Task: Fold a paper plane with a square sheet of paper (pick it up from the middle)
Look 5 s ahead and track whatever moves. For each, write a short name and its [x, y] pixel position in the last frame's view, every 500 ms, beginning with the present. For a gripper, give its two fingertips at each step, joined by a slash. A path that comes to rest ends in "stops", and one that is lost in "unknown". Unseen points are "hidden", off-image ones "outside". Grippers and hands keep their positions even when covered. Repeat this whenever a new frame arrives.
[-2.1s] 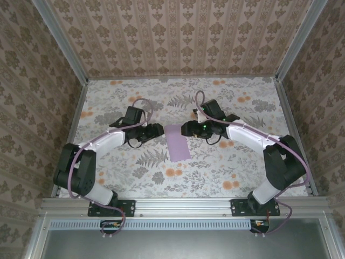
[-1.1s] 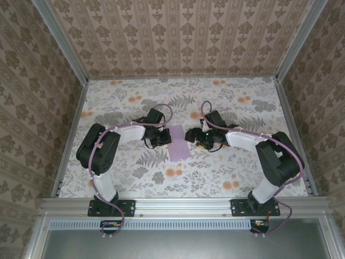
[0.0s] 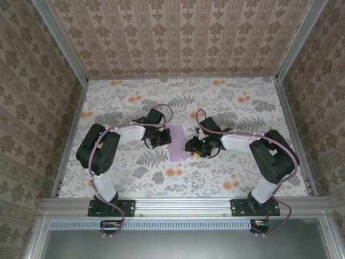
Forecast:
robot's right gripper: [185, 151]/[191, 154] [183, 152]/[188, 155] [186, 152]/[188, 154] [186, 156]/[187, 156] [183, 155]/[185, 157] [183, 155]/[184, 155] [182, 153]/[183, 154] [175, 148]/[176, 148] [172, 147]/[172, 147] stops

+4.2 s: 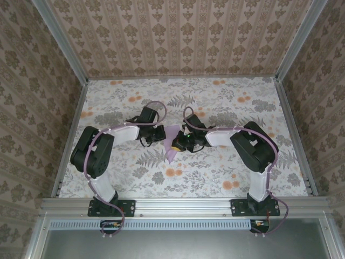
robot's left gripper: [163, 138]/[164, 137] [164, 139]/[164, 139] [164, 139]/[164, 139] [165, 139]/[165, 139] [165, 139]/[165, 139] [165, 139]/[165, 139] [165, 139]/[165, 139] [159, 137]/[162, 136] [162, 141]/[165, 140] [165, 144]/[167, 144] [165, 146]/[167, 146]

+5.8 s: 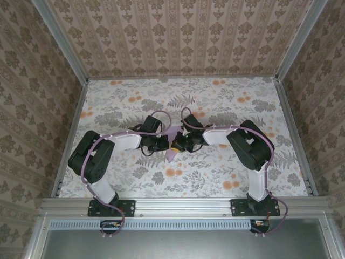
robot's left gripper: [167, 147]/[167, 147] [167, 147]/[167, 147] [167, 147]/[167, 147] [167, 146]/[168, 146] [168, 145]/[168, 145] [168, 144]/[168, 144] [168, 140]/[170, 140] [175, 150]/[177, 149] [173, 151]/[174, 151] [172, 151]/[174, 151] [175, 153]/[176, 153]
robot's right gripper: [172, 148]/[172, 149] [174, 144]/[174, 144] [176, 145]/[176, 145] [179, 144]/[180, 145] [182, 139]/[182, 139] [180, 143]/[180, 143] stops

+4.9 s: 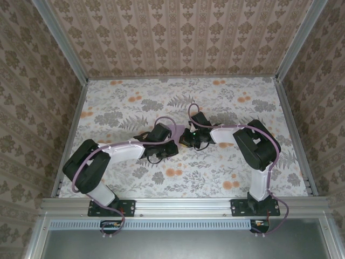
robot's left gripper: [175, 152]/[176, 152] [172, 155]/[173, 155] [171, 153]/[172, 152] [169, 154]/[170, 154] stops
robot's right gripper: [180, 143]/[180, 143] [180, 143]/[180, 143] [180, 143]/[180, 143] [180, 143]/[180, 143] [181, 141]/[181, 141] [174, 150]/[174, 150] [183, 140]/[183, 140] [178, 137]/[179, 137] [182, 143]/[182, 143] [184, 138]/[185, 138] [176, 145]/[177, 146]

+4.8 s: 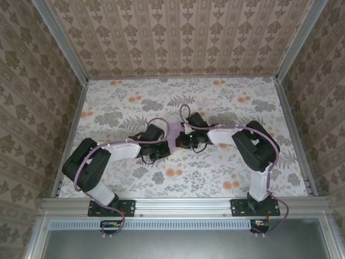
robot's left gripper: [168, 154]/[168, 154] [165, 157]/[165, 157] [164, 156]/[164, 156] [168, 156]/[168, 156] [160, 156]/[160, 156] [170, 148]/[170, 148] stops
robot's right gripper: [176, 145]/[176, 145] [177, 145]/[177, 146] [177, 145]/[177, 146] [177, 145]/[177, 146] [179, 147]/[179, 147] [179, 148]/[179, 148] [183, 141]/[189, 144] [185, 144]/[191, 148] [184, 144]/[188, 147] [182, 142]/[185, 144] [182, 143]/[187, 147]

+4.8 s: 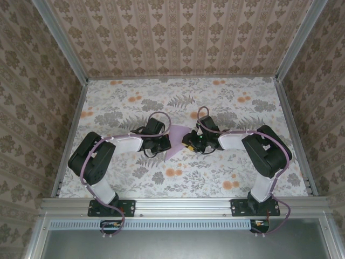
purple paper sheet: [178, 140] [178, 140] [178, 140] [178, 140] [178, 140] [177, 140] [177, 141] [177, 141] [179, 139] [188, 132] [189, 133]
robot's left gripper: [169, 147]/[169, 147] [169, 147]/[169, 147] [169, 147]/[169, 147] [169, 147]/[169, 147] [169, 147]/[169, 147] [169, 147]/[169, 147] [169, 147]/[169, 147] [169, 147]/[169, 147] [162, 141]/[170, 138] [158, 130]/[174, 129] [163, 126]/[176, 131]
robot's right gripper: [182, 143]/[186, 146] [183, 144]/[187, 147] [183, 143]/[186, 146] [182, 141]/[187, 145] [183, 142]/[188, 145] [184, 143]/[187, 146] [183, 142]/[186, 144] [179, 142]/[181, 144] [182, 142]/[182, 142] [190, 136]/[190, 136] [188, 130]/[188, 131]

